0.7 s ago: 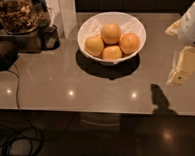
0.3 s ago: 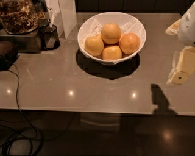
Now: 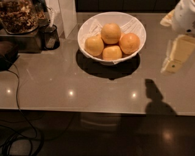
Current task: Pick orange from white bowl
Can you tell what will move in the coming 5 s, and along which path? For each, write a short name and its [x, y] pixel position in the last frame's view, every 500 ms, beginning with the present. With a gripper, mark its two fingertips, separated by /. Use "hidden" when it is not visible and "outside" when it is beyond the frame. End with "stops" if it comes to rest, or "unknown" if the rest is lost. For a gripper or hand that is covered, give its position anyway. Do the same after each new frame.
robot gripper: [165, 73]/[162, 23] [153, 55]/[149, 6] [144, 44]/[140, 0] [137, 38]/[133, 0] [129, 31]/[126, 0] [121, 34]/[118, 1] [114, 38]/[114, 7] [111, 42]/[113, 15] [111, 42]/[112, 17] [109, 42]/[110, 20] [109, 41]/[109, 23]

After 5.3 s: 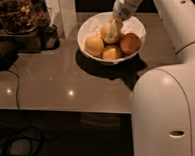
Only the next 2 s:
orange: [111, 33] [111, 33] [105, 27] [97, 19] [88, 11]
robot gripper: [108, 41]/[109, 23] [108, 41]/[109, 23] [103, 39]/[104, 17] [94, 35]/[96, 9] [85, 31]/[88, 0]

